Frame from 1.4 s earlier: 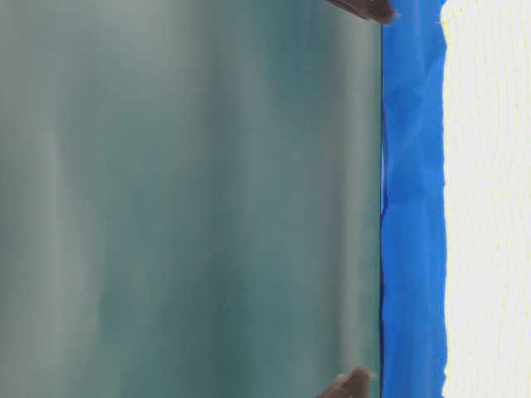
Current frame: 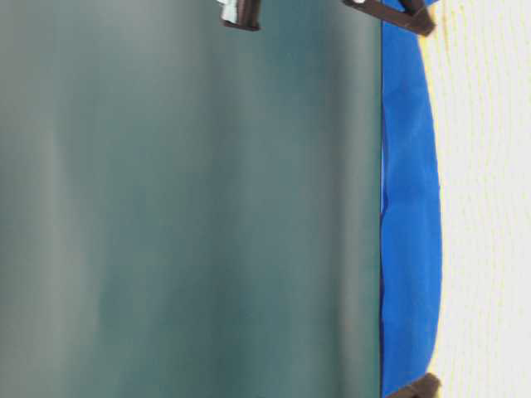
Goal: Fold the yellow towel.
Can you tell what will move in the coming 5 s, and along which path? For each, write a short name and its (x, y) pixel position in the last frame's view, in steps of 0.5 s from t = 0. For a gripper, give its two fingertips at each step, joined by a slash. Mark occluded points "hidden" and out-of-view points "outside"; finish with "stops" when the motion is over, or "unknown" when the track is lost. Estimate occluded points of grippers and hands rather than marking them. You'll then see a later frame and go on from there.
yellow checked towel: (485, 199) (483, 197) (481, 195) (480, 192) (497, 191) (524, 199) (524, 199) (521, 199) (519, 199) (511, 199) (480, 198)

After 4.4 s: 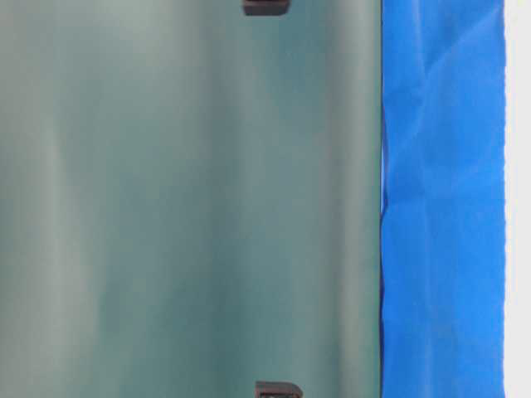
yellow checked towel: (518, 199) (487, 198) (456, 198) (421, 210) (409, 195) (418, 125) (415, 67) (418, 52) (440, 90) (466, 154) (469, 162)
left gripper: outside outside outside outside (347, 287)/(336, 275) (346, 108)/(333, 100) (345, 15)/(331, 14) (365, 0)/(351, 0) (445, 47)/(429, 38) (512, 157)/(496, 146) (529, 177)/(517, 164)
right gripper: outside outside outside (327, 27)/(320, 35) (307, 90)/(301, 97) (306, 120)/(300, 126) (324, 117)/(318, 123) (328, 113)/(323, 121) (337, 150)/(331, 158) (355, 186)/(348, 193) (374, 196)/(368, 203)

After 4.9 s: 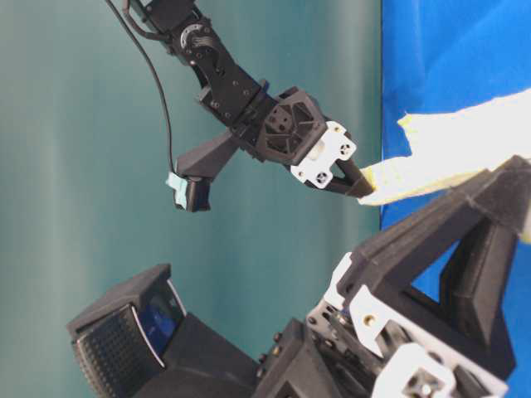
yellow checked towel: (469, 158) (469, 176) (473, 191) (473, 191) (473, 191) (473, 191) (472, 192) (471, 192) (465, 194) (456, 195) (450, 199)
left gripper: (529, 167)/(517, 158) (529, 203)/(516, 181) (452, 289)/(411, 260) (414, 277)/(385, 255) (376, 264)/(358, 251) (353, 252)/(344, 246) (387, 244)/(379, 238) (420, 236)/(414, 229) (413, 235)/(406, 229) (396, 237)/(388, 230) (395, 248)/(385, 242)
right gripper: (373, 190)/(366, 197) (380, 212)/(373, 219) (330, 201)/(321, 207) (333, 175)/(324, 181) (336, 149)/(326, 154) (346, 128)/(337, 134) (383, 132)/(375, 139) (419, 136)/(413, 143) (413, 138)/(406, 145) (395, 139)/(389, 146) (398, 129)/(390, 137)

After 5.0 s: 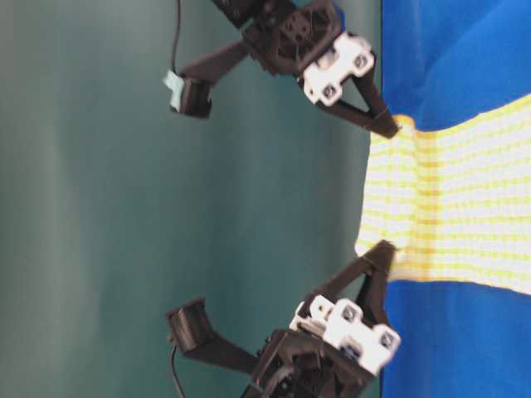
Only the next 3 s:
yellow checked towel: (450, 199) (466, 187) (491, 168) (506, 189) (504, 195) stops
left gripper: (395, 248)/(385, 242) (466, 254)/(452, 245) (529, 270)/(514, 262) (529, 292)/(529, 284) (529, 320)/(529, 282) (477, 383)/(431, 322) outside
right gripper: (398, 129)/(390, 137) (422, 89)/(412, 99) (477, 61)/(464, 74) (529, 55)/(529, 70) (529, 40)/(529, 70) (473, 12)/(431, 56) outside

